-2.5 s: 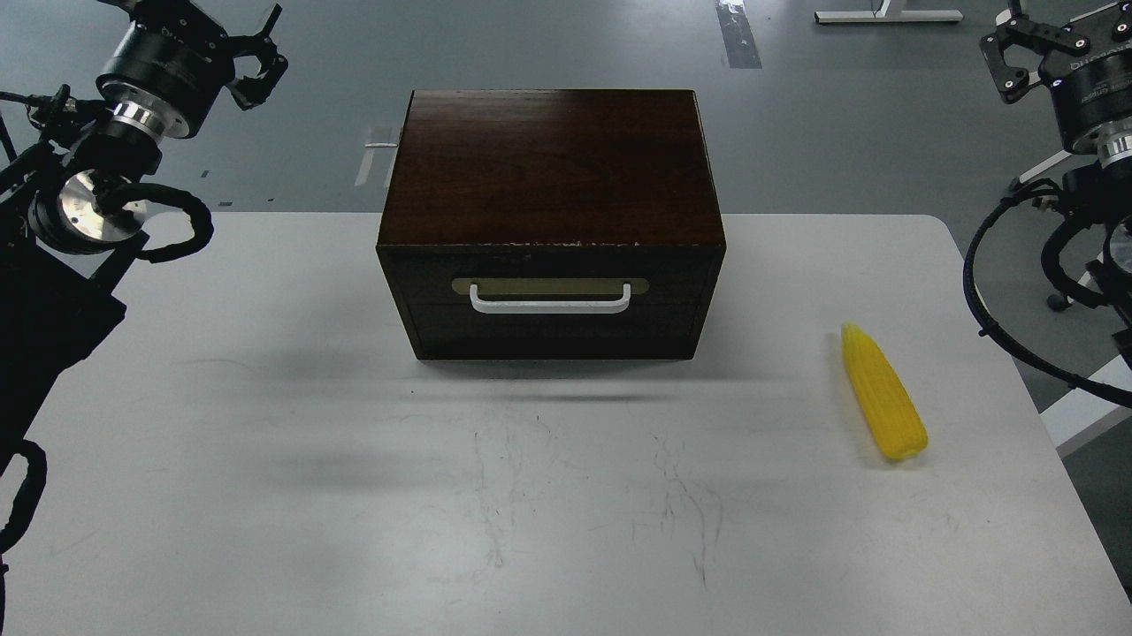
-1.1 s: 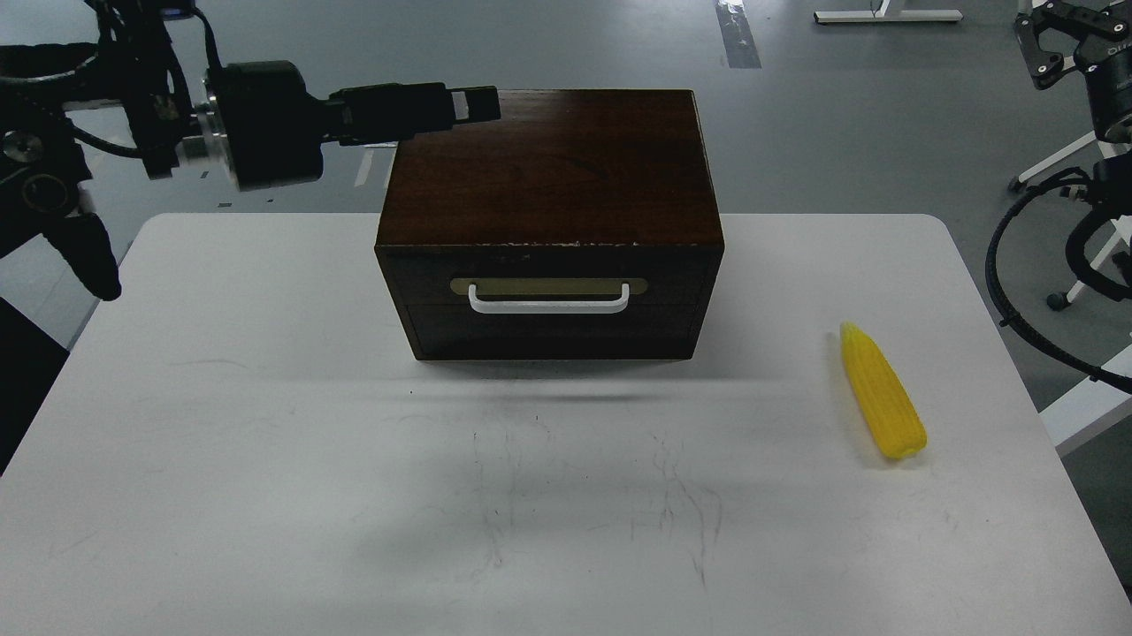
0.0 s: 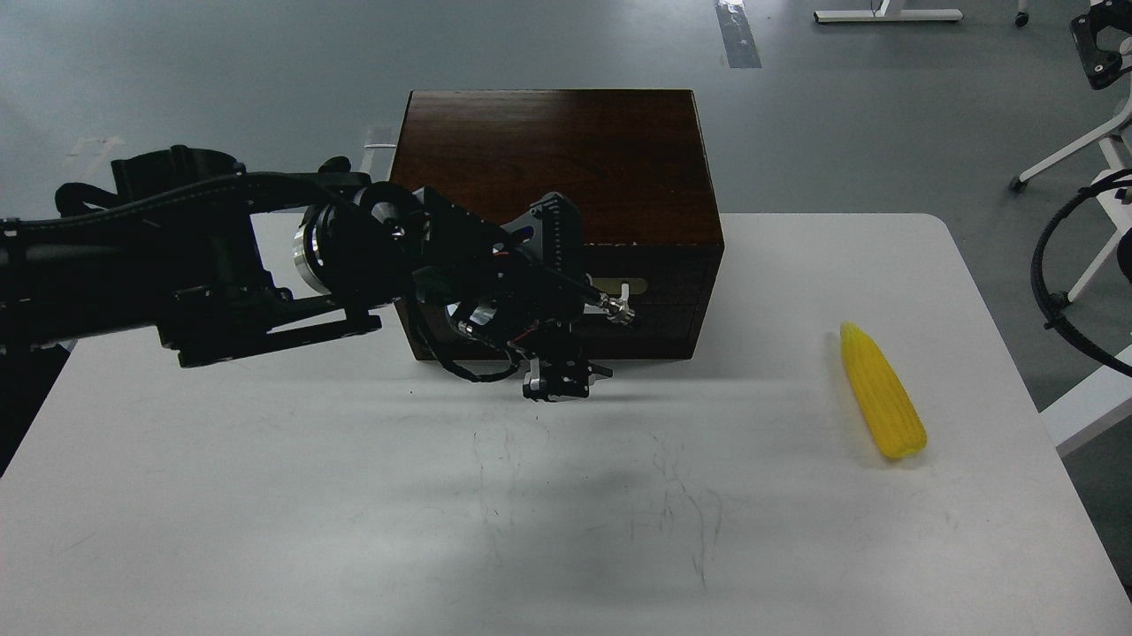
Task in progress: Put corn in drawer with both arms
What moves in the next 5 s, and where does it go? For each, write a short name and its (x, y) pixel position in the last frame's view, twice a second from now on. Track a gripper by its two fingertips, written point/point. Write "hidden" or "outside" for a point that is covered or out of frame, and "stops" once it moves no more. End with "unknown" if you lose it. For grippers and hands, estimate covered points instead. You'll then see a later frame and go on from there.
robot's left gripper: (602, 359)/(599, 289) (570, 355)/(563, 289) (551, 340)/(542, 273) (547, 353)/(537, 286) (546, 362)/(537, 292) (543, 383)/(537, 311) (541, 408)/(538, 335) (541, 420)/(541, 344) (537, 429)/(538, 352) (541, 442)/(545, 363) (539, 452)/(544, 369)

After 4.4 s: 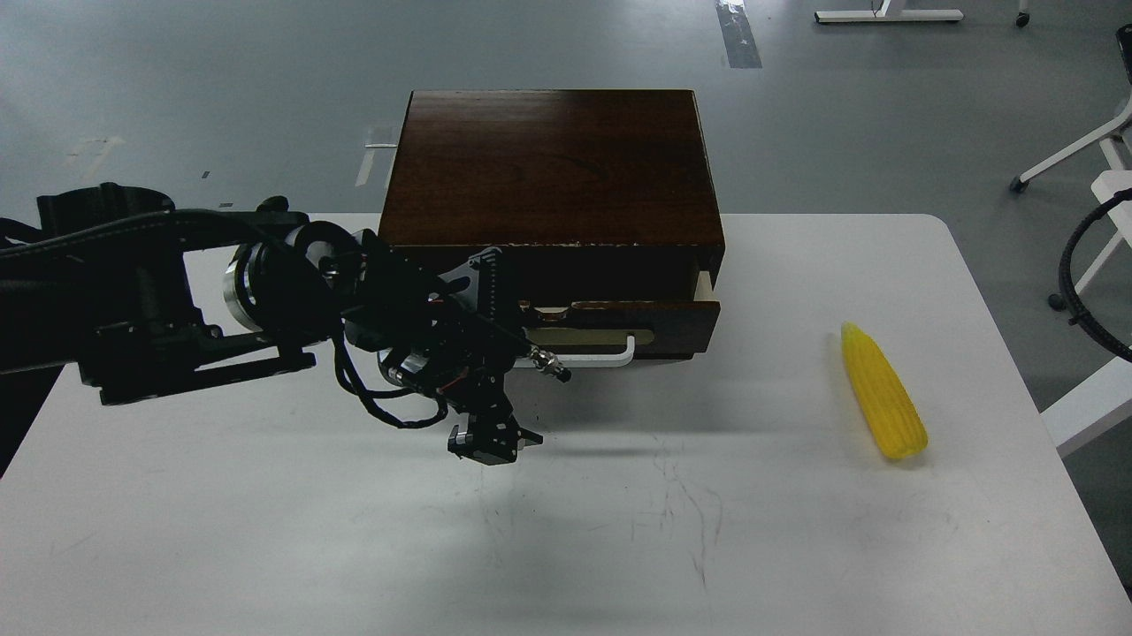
robot's left gripper: (541, 441)/(544, 362) (539, 451)/(544, 368) (543, 463)/(550, 377) (539, 445)/(541, 361) (542, 460)/(545, 376) (540, 464)/(542, 380) (542, 459)/(543, 376) (542, 458)/(543, 374) (545, 449)/(546, 365) (550, 438)/(550, 365) (550, 437)/(550, 364)

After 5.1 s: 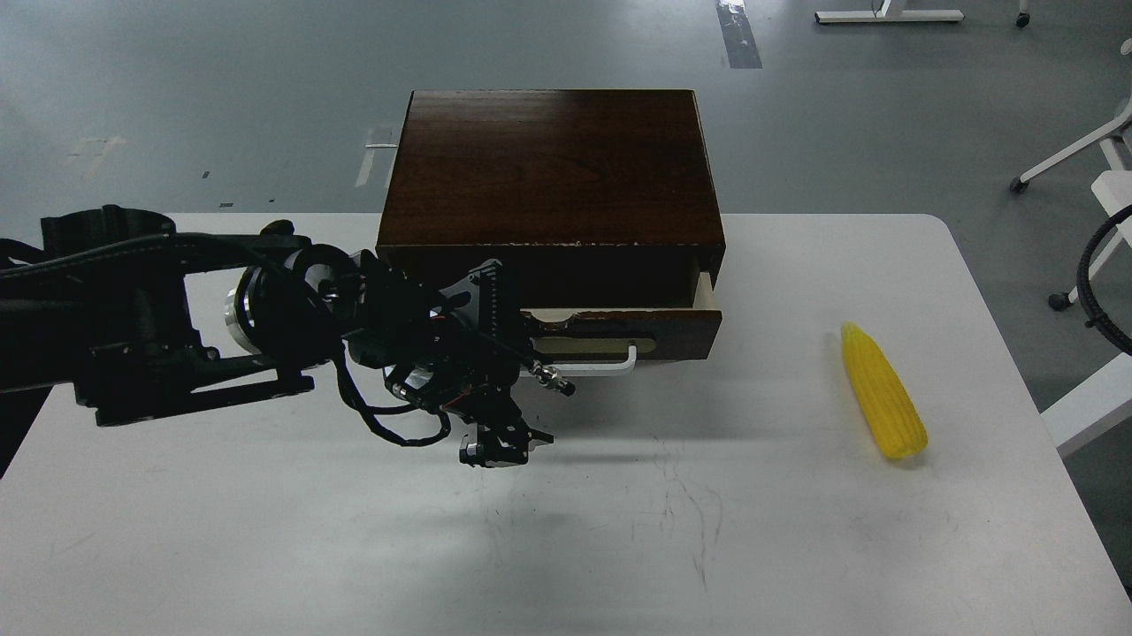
yellow corn cob: (884, 394) (884, 394) (884, 394) (884, 394) (884, 394) (884, 394) (884, 394) (884, 394) (881, 372) (840, 73) (687, 142)
robot's left gripper: (549, 440)/(549, 362) (553, 418)/(552, 333) (587, 365)/(572, 278) (495, 13)/(452, 39) outside outside outside outside outside outside outside
robot's right gripper: outside outside outside outside outside/(1063, 37) (888, 210)/(943, 230) (848, 329)/(902, 328) (859, 343)/(890, 341) (873, 336)/(873, 336) (850, 31)/(850, 31) (550, 76)/(550, 76)

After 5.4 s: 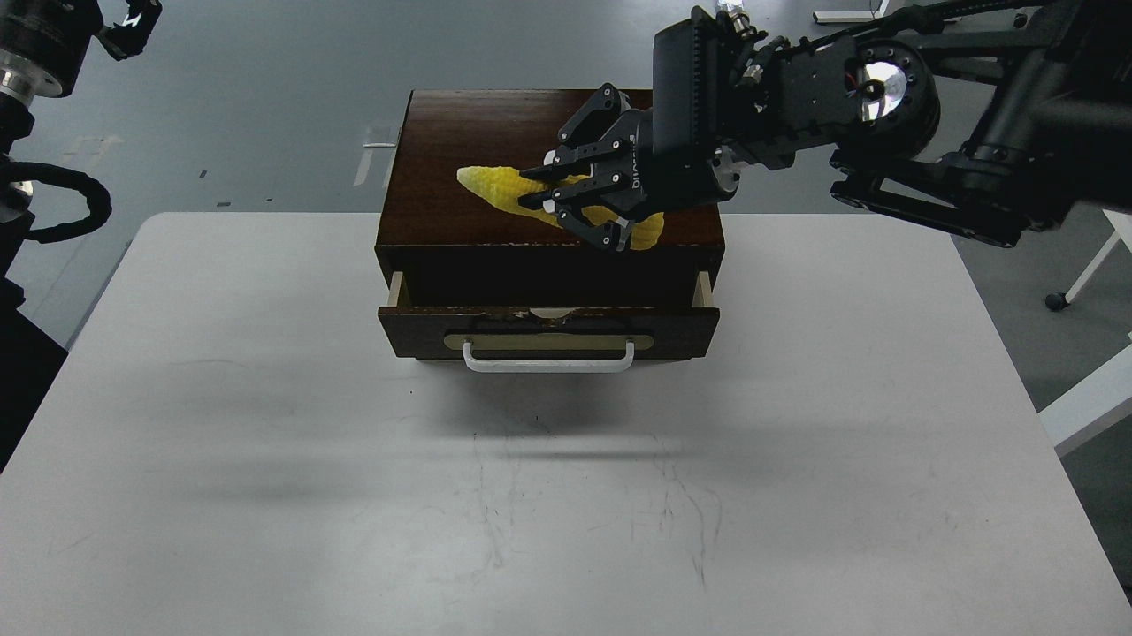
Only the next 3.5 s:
yellow corn cob: (566, 205) (562, 268) (564, 289) (543, 284) hidden hidden hidden hidden
robot's right gripper: (528, 184)/(528, 184) (527, 263)/(527, 263) (537, 281)/(536, 231) (550, 289)/(549, 226) (492, 168)/(528, 86) outside outside outside

